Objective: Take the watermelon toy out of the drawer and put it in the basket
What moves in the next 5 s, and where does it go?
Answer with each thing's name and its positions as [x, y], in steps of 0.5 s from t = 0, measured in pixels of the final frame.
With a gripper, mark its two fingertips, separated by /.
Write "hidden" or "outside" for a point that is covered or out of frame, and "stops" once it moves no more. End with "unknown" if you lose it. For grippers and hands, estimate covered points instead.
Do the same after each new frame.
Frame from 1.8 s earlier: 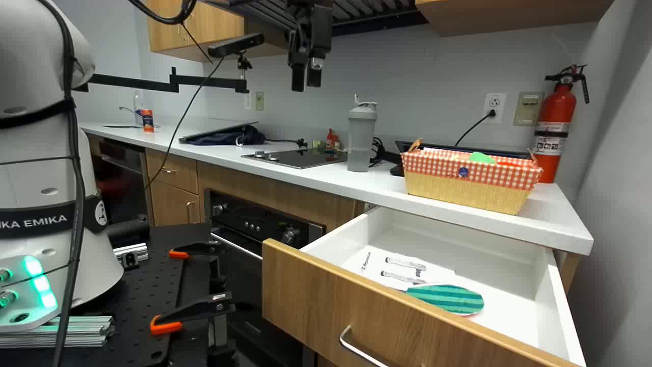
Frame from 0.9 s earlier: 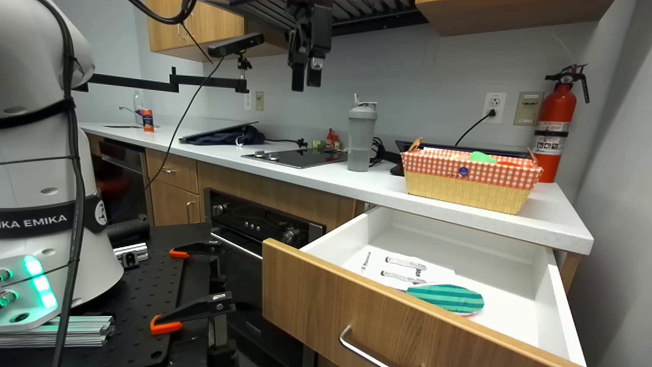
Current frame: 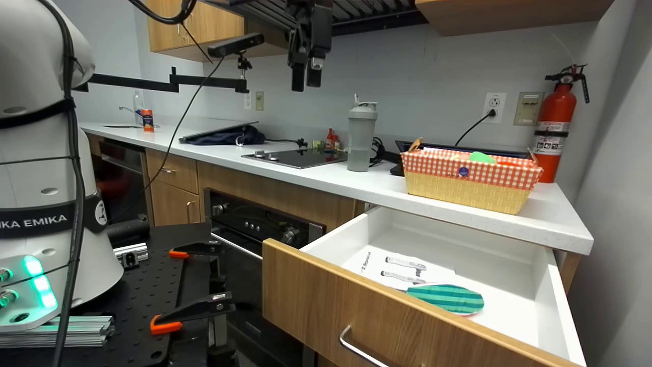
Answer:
gripper: [314, 87]/[299, 92] [314, 87]/[299, 92] [314, 87]/[299, 92] [314, 87]/[299, 92] [314, 87]/[299, 92] [322, 92]/[307, 97] [349, 105]/[334, 109] [374, 124]/[360, 128] [405, 144]/[389, 145] [432, 175]/[415, 171] [438, 202]/[420, 194]

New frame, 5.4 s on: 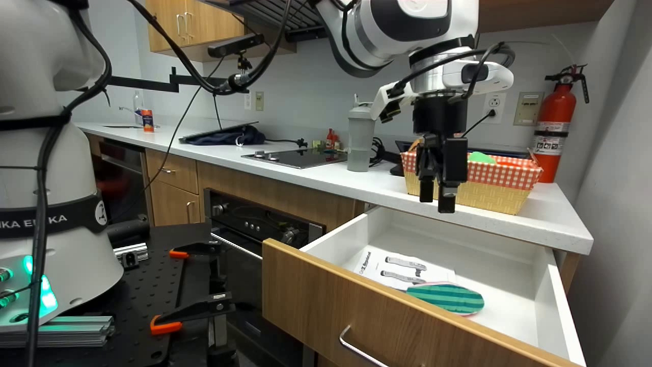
gripper: [445, 213]/[427, 203] [452, 218]/[432, 208] [453, 220]/[433, 209] [453, 220]/[433, 209] [452, 221]/[432, 210] [433, 255]/[416, 239] [443, 267]/[425, 250] [468, 281]/[447, 262] [478, 291]/[456, 272] stops

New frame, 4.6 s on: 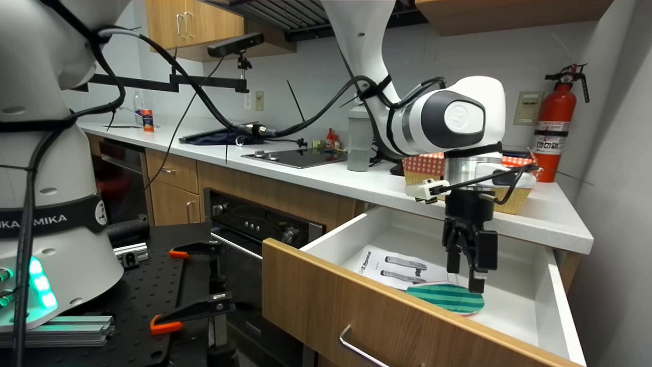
watermelon slice plush toy: [445, 299] [445, 299] [445, 299] [445, 299] [445, 299] [445, 299] [445, 299] [445, 300] [439, 281] [430, 258] [422, 235]
gripper: [474, 292]/[453, 274] [474, 291]/[453, 273] [476, 290]/[454, 272] [476, 291]/[454, 273] [475, 291]/[454, 273] [475, 291]/[453, 274] [469, 293]/[456, 282] [458, 289]/[457, 289] [456, 290]/[456, 290] [446, 280]/[446, 279] [439, 225]/[439, 225]

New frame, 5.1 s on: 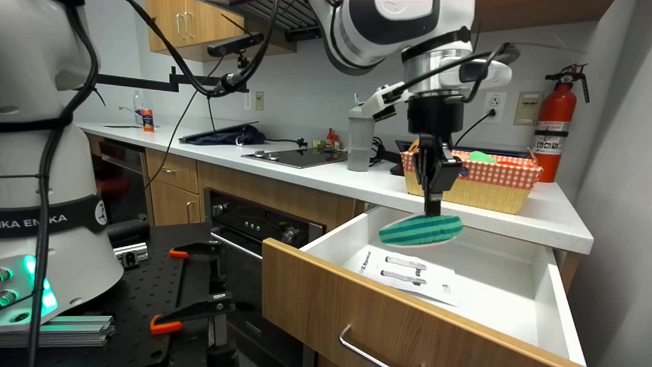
watermelon slice plush toy: [421, 231] [392, 186] [391, 146] [401, 119] [411, 122] [434, 125] [456, 128] [455, 149] [454, 158] stops
gripper: [433, 218]/[433, 217] [400, 172]/[400, 171] [397, 132]/[397, 132] [405, 102]/[405, 102] [415, 108]/[415, 108] [438, 109]/[438, 109] [462, 113]/[461, 113] [474, 119]/[469, 113] [476, 119]/[465, 109] [480, 124]/[469, 114] [482, 126]/[470, 115]

